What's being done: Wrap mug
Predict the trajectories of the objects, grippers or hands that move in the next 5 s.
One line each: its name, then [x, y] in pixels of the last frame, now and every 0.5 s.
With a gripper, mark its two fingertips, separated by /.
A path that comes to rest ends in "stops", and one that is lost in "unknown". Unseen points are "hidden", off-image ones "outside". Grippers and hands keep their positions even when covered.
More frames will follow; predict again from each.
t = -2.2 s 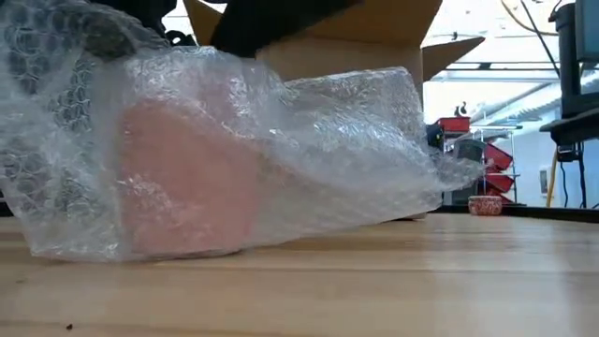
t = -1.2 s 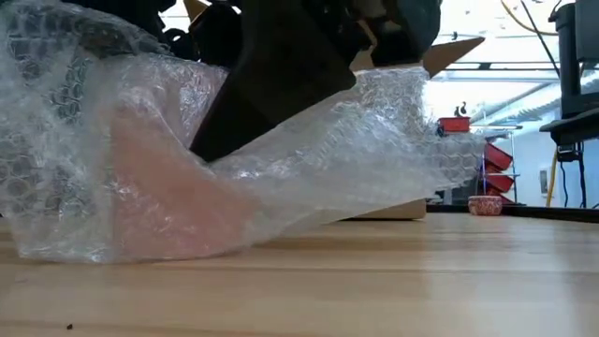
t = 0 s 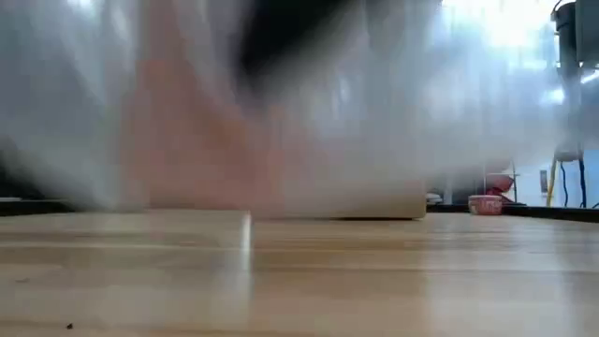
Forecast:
clear bubble wrap sheet: [257, 94] [386, 4] hidden hidden hidden hidden hidden hidden hidden hidden hidden
left gripper: outside outside outside outside outside outside outside outside outside [149, 17]/[144, 18] [155, 41]/[150, 45]
right gripper: [245, 92]/[239, 62] outside outside outside [335, 80]/[328, 67] [337, 84]/[320, 66] outside outside outside outside [453, 23]/[450, 18]

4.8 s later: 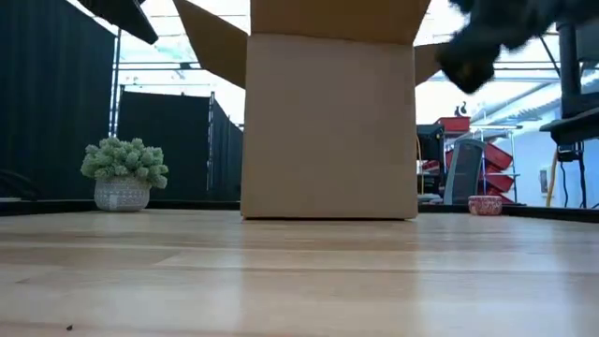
left gripper: [157, 39]/[152, 43] [152, 43]/[147, 47] [143, 39]/[138, 44] [128, 25]/[123, 30] [122, 25]/[117, 29] [127, 39]/[123, 43] [145, 72]/[141, 77] stops
right gripper: [454, 5]/[450, 0] [451, 50]/[449, 46] [455, 80]/[454, 75] [470, 85]/[470, 81] [469, 92]/[469, 88] stops

